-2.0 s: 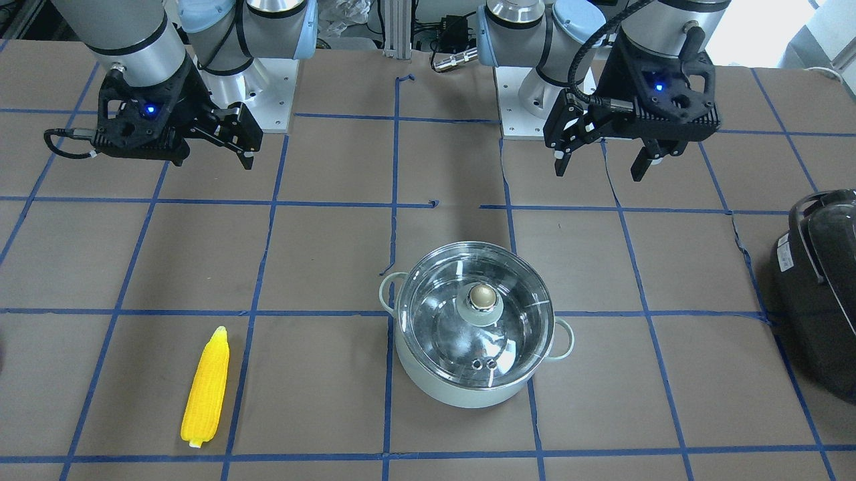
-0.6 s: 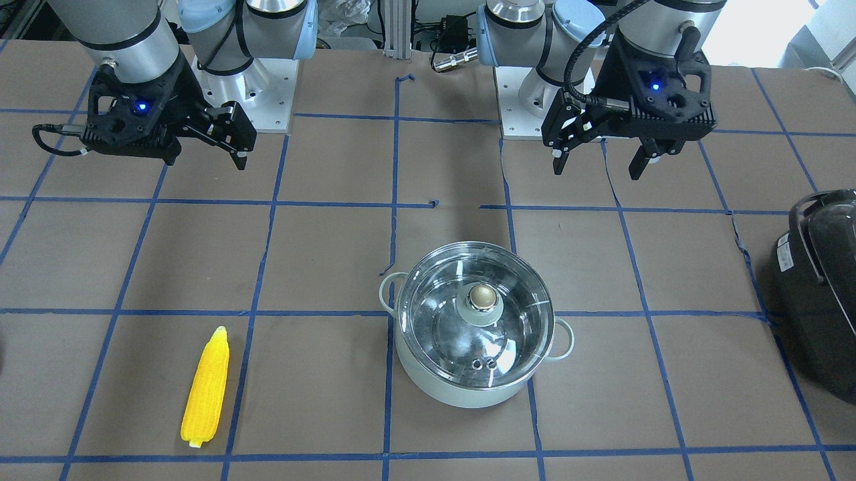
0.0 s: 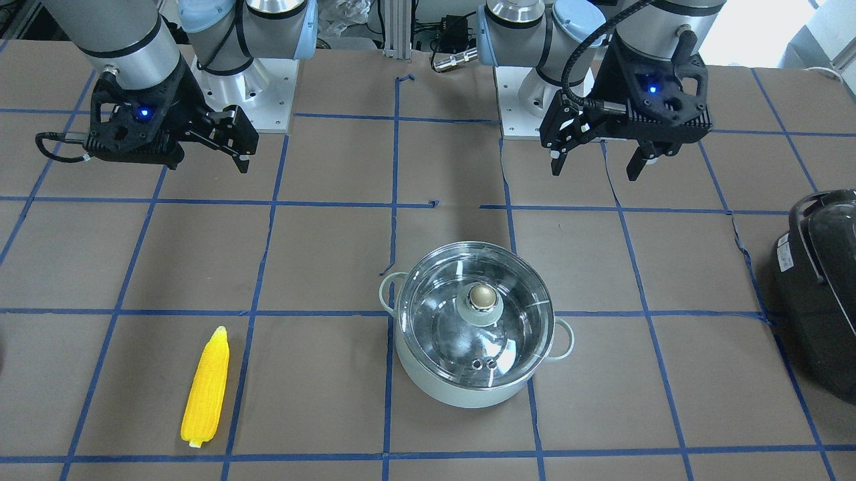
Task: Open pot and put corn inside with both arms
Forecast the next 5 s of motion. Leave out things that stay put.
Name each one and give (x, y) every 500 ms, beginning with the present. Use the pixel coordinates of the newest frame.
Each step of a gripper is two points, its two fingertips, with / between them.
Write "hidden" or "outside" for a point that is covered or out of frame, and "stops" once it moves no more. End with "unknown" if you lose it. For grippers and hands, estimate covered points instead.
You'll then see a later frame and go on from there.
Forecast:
robot's left gripper: (626, 176)/(557, 171) (628, 172)/(559, 169) (626, 172)/(558, 171) (582, 213)/(518, 214) (506, 275)/(444, 275) (500, 290)/(441, 291) (503, 294)/(447, 294) (500, 302)/(453, 301) (504, 309)/(460, 309) (499, 310)/(461, 311) (495, 310)/(465, 310)
robot's right gripper: (247, 171)/(183, 168) (246, 169)/(182, 166) (247, 168)/(183, 165) (245, 168)/(180, 164) (246, 171)/(182, 167) (241, 180)/(177, 176) (226, 199)/(160, 192) (227, 206)/(160, 200) (228, 213)/(162, 207) (231, 226)/(167, 220) (232, 278)/(168, 273)

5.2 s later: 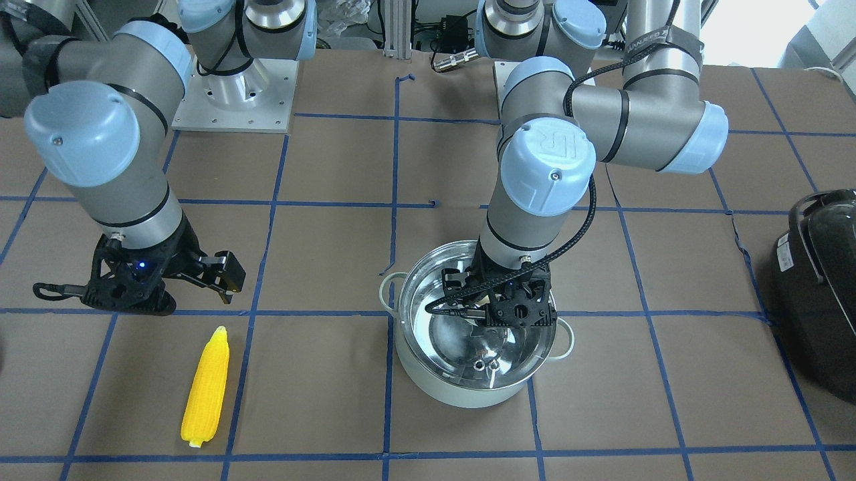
glass pot lid: (479, 310) (524, 312) (569, 319) (614, 326) (659, 333) stops
yellow corn cob: (206, 387) (206, 387) (205, 388) (203, 388) (202, 389) (261, 373) (334, 353) (407, 334) (435, 332) (462, 330) (476, 329)
robot's left gripper: (497, 310)/(466, 310) (559, 308)/(526, 308) (688, 322)/(657, 322) (707, 329)/(680, 328) (690, 336)/(664, 333) (684, 336)/(659, 334) (683, 336)/(658, 334) (700, 335)/(654, 331) (714, 326)/(663, 321) (721, 302)/(667, 297) (727, 276)/(670, 271)
robot's right gripper: (230, 297)/(168, 292) (221, 347)/(162, 340) (226, 376)/(173, 368) (237, 384)/(187, 377) (224, 385)/(200, 381) (228, 379)/(202, 374) (345, 339)/(319, 335) (453, 316)/(433, 315) (482, 307)/(463, 307) (500, 307)/(460, 308) (488, 305)/(428, 304)

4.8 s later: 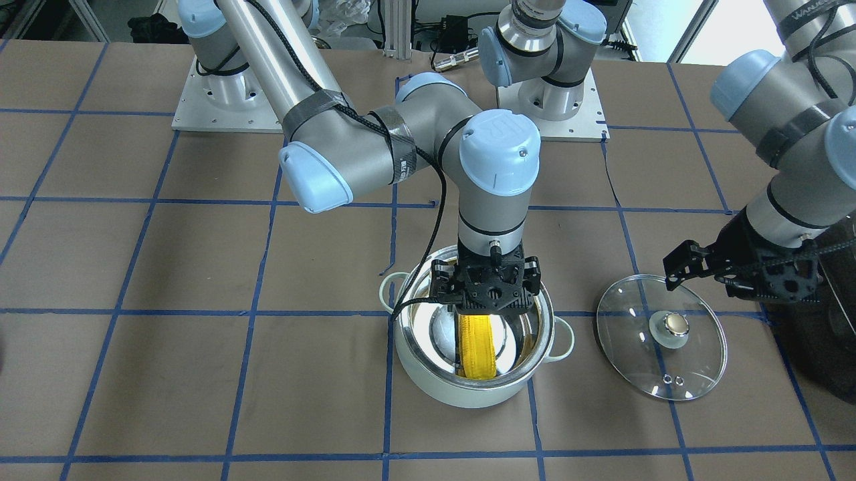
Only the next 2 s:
robot's left gripper: (723, 291)/(668, 285) (726, 257)/(665, 253) (659, 207)/(591, 209) (592, 186)/(520, 184) (637, 188)/(566, 188)
robot's right gripper: (506, 304)/(452, 305) (430, 301)/(367, 294) (290, 250)/(226, 236) (247, 199)/(182, 189) (236, 175)/(169, 169)

